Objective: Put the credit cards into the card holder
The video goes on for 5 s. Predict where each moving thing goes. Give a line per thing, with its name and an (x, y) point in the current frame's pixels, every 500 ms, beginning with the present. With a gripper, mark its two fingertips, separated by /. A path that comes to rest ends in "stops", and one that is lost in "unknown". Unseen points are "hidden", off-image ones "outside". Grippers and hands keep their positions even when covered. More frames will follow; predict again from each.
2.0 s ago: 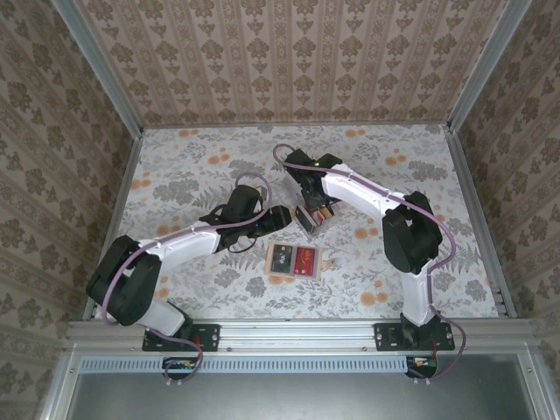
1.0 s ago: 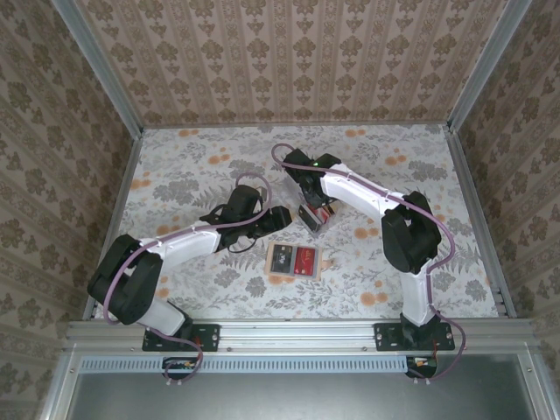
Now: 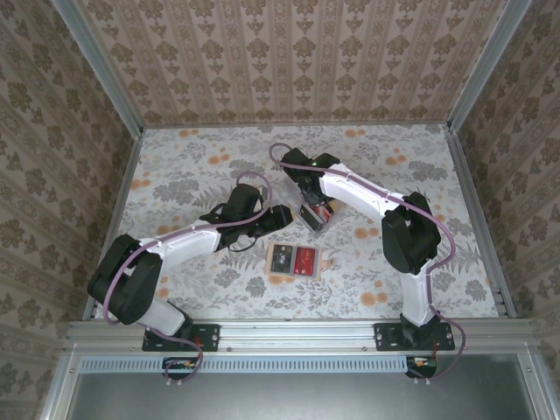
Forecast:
gold credit card: (330, 204) (329, 203) hidden hidden hidden hidden (323, 254) (321, 253) (319, 252) (313, 248) (307, 246)
robot's left gripper: (274, 224)/(290, 218) (274, 224)/(290, 218) (274, 225)/(290, 218) (273, 225)/(289, 218) (268, 229)/(284, 222) (262, 245)/(279, 239) (262, 250)/(279, 244) (263, 253)/(279, 247) (266, 254)/(280, 249) stops
robot's right gripper: (326, 195)/(333, 192) (326, 195)/(330, 194) (326, 198)/(328, 197) (323, 201)/(325, 201) (332, 213)/(333, 213) (330, 241)/(330, 241) (326, 253)/(326, 253) (324, 254)/(324, 255) (321, 254)/(321, 254) (316, 247)/(317, 247) (309, 244)/(310, 245)

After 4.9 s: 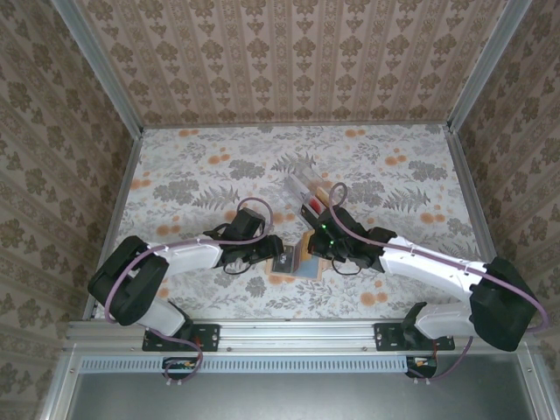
gold credit card: (308, 246) (302, 247) (318, 243) (310, 249) (301, 255) (294, 259) (289, 260) (285, 259) (281, 258) stops
robot's right gripper: (311, 244)/(312, 245) (306, 245)/(306, 245) (321, 242)/(322, 242) (308, 247)/(309, 247) (303, 257)/(304, 257) (300, 259)/(300, 259) (296, 260)/(296, 260) (286, 257)/(289, 259) stops

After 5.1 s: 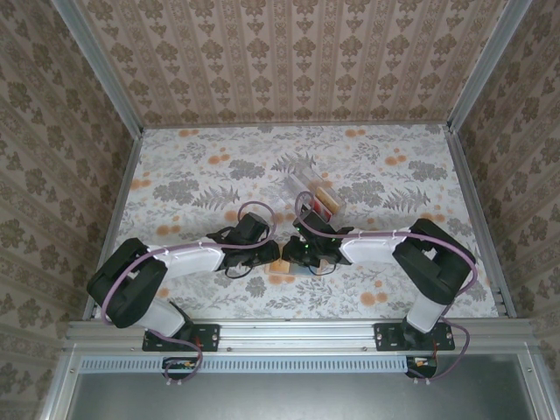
robot's left gripper: (267, 256)/(276, 253) (267, 256)/(275, 254) (267, 256)/(274, 254) (266, 250)/(274, 248) (283, 253)/(288, 251) (283, 253)/(287, 252) (281, 253)/(286, 252) (280, 253)/(284, 251) (278, 253)/(284, 252) (275, 243)/(284, 241) (250, 240)/(262, 235)
robot's right gripper: (284, 257)/(288, 258) (300, 256)/(305, 257) (311, 259)/(316, 260) (301, 253)/(306, 254) (300, 255)/(304, 255) (308, 258)/(312, 259) (308, 255)/(313, 256) (296, 256)/(300, 256) (303, 247)/(310, 248) (318, 204)/(330, 203) (305, 215)/(315, 210)

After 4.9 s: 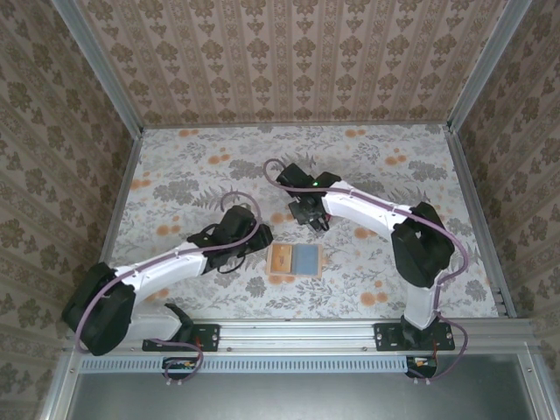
robot's left gripper: (256, 239)/(268, 235) (240, 243)/(252, 236) (238, 243)/(250, 237) (236, 245)/(249, 238) (236, 245)/(249, 238) (236, 245)/(249, 238) (240, 244)/(253, 237) (259, 237)/(271, 230) (287, 228)/(296, 222) (296, 223)/(301, 218) (297, 222)/(299, 219)
robot's right gripper: (305, 214)/(315, 209) (307, 215)/(316, 209) (307, 216)/(316, 208) (311, 211)/(318, 203) (313, 209)/(317, 205) (312, 209)/(313, 207) (312, 206)/(313, 205) (322, 219)/(323, 219) (314, 224)/(315, 224) (309, 218)/(309, 218) (309, 218)/(310, 219)

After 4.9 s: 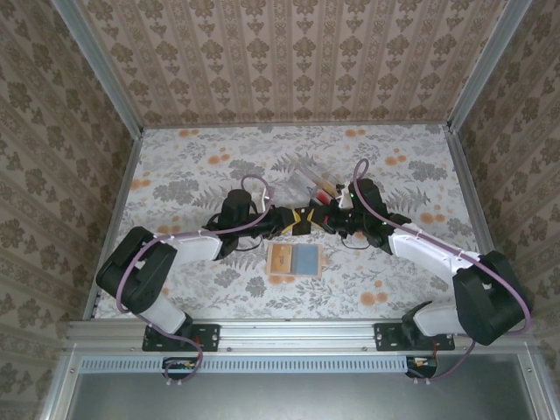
black credit card: (301, 221) (302, 224) (292, 234) (291, 243) (289, 252) (289, 254) (291, 256) (292, 258) stops
robot's left gripper: (297, 221)/(299, 219) (296, 222)/(297, 221) (288, 231)/(288, 231) (286, 246)/(286, 246) (285, 250)/(285, 250) (286, 251)/(286, 251) (288, 254)/(289, 254) (288, 256)/(288, 256) (290, 255)/(291, 255) stops
robot's right gripper: (309, 218)/(310, 218) (309, 222)/(311, 223) (309, 232)/(313, 235) (312, 253)/(315, 254) (320, 258)/(323, 259) stops

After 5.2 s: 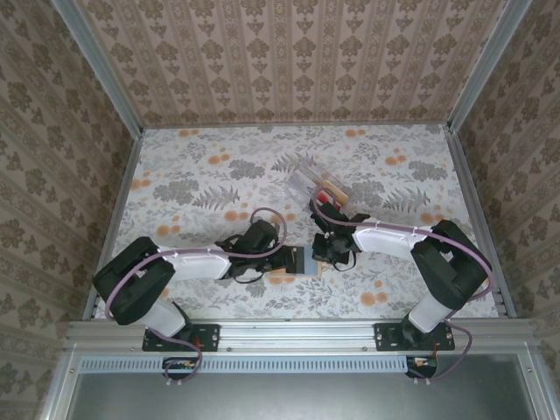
robot's left gripper: (285, 259)/(290, 258) (286, 258)/(290, 257) (290, 260)/(294, 259) (294, 259)/(299, 258) (290, 258)/(299, 256) (283, 249)/(294, 247) (270, 237)/(285, 234) (266, 234)/(281, 230) stops
robot's right gripper: (318, 258)/(321, 259) (318, 258)/(321, 259) (318, 258)/(321, 259) (318, 258)/(321, 259) (317, 256)/(322, 258) (331, 225)/(343, 230) (343, 178)/(361, 186) (332, 181)/(348, 190) (320, 195)/(336, 203) (327, 197)/(346, 198) (321, 202)/(341, 199)

